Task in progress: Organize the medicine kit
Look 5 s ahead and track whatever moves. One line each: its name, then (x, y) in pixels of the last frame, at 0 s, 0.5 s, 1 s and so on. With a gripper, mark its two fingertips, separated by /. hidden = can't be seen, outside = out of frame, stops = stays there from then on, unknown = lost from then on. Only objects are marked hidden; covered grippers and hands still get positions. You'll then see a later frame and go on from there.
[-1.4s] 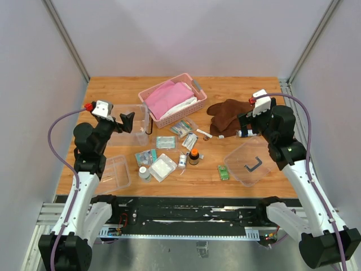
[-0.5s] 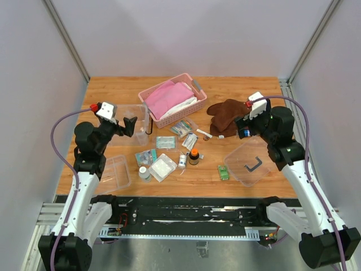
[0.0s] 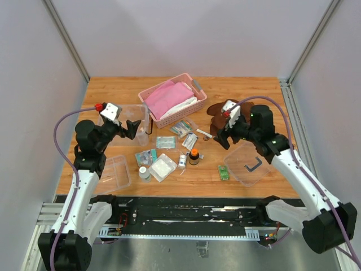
brown bottle with orange cap: (193, 156) (193, 156) (193, 156) (192, 153) (189, 148) (186, 142) (186, 142) (186, 143) (180, 136) (163, 117) (130, 105)
left gripper: (141, 120)/(127, 120) (142, 121)/(128, 121) (142, 122)/(128, 122) (150, 128)/(139, 124) (162, 138)/(156, 126) (174, 148)/(172, 128) (180, 153)/(180, 133) (182, 154)/(183, 137) (178, 145)/(176, 133) (164, 126)/(160, 116) (136, 113)/(133, 104)
right gripper: (227, 149)/(214, 138) (215, 153)/(204, 144) (204, 157)/(193, 150) (196, 157)/(188, 149) (192, 152)/(187, 144) (188, 148)/(186, 138) (187, 147)/(186, 138) (187, 148)/(186, 138) (188, 144)/(188, 134) (191, 137)/(195, 122) (191, 137)/(196, 122)

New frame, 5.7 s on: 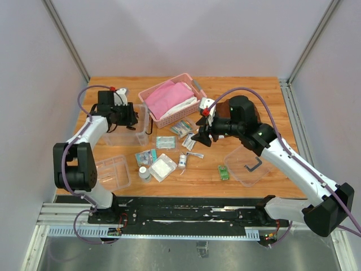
brown bottle with orange cap: (132, 120) (136, 126) (138, 128) (137, 129) (136, 130) (135, 129) stops
white bottle with green label: (144, 174) (144, 174) (144, 174) (144, 174) (144, 174) (144, 174) (144, 174) (144, 174) (144, 174) (148, 169) (156, 160)
left gripper: (138, 123)/(138, 115) (141, 127)/(139, 119) (143, 130)/(140, 120) (143, 128)/(138, 116) (139, 121)/(133, 109) (139, 131)/(132, 121) (148, 162)/(142, 154) (150, 171)/(145, 165) (150, 172)/(144, 167) (153, 166)/(146, 161) (157, 158)/(151, 150)

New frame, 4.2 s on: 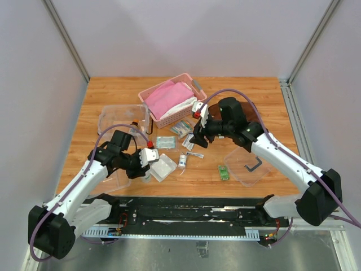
white bottle with green label: (144, 174) (152, 165) (159, 156) (166, 147) (173, 139) (181, 130) (182, 126) (181, 125) (180, 125) (180, 128) (169, 116)
left gripper: (150, 170)/(143, 167) (155, 162)/(148, 156) (159, 154)/(153, 145) (164, 146)/(159, 133) (169, 138)/(164, 122) (173, 130)/(169, 111) (177, 129)/(172, 110) (181, 133)/(174, 113) (183, 133)/(176, 116) (183, 132)/(177, 118) (174, 118)/(167, 108)
right gripper: (190, 141)/(194, 128) (189, 140)/(194, 128) (189, 140)/(193, 128) (188, 140)/(193, 128) (188, 140)/(192, 128) (187, 140)/(192, 128) (186, 140)/(191, 127) (184, 139)/(189, 126) (183, 140)/(188, 127) (182, 142)/(187, 129) (184, 143)/(187, 130)

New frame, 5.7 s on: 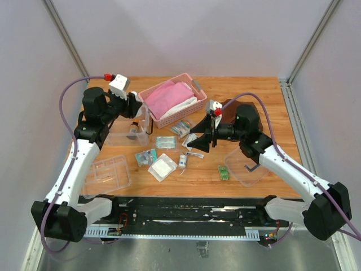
brown bottle with orange cap: (133, 129) (133, 129) (133, 129) (133, 129) (134, 129) (136, 129) (138, 130) (138, 131) (139, 131) (141, 132) (144, 133)
white bottle with green label: (135, 104) (117, 115) (118, 122) (120, 128) (121, 132) (122, 134) (121, 135) (121, 135) (124, 135) (129, 135) (134, 135)
left gripper: (142, 104)/(134, 94) (124, 116)/(115, 113) (124, 121)/(115, 120) (126, 126)/(117, 125) (127, 130)/(118, 129) (129, 132)/(119, 130) (131, 132)/(121, 131) (130, 133)/(121, 131) (130, 133)/(122, 131) (134, 133)/(127, 130) (138, 132)/(131, 128)

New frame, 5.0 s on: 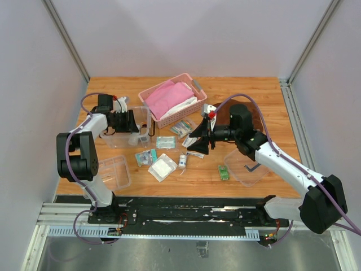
right gripper: (187, 148)/(189, 135) (187, 148)/(189, 135) (187, 148)/(189, 135) (187, 148)/(189, 135) (187, 148)/(189, 135) (187, 148)/(189, 135) (187, 148)/(189, 135) (188, 147)/(190, 134) (189, 145)/(191, 133) (190, 144)/(192, 132) (191, 142)/(193, 131)

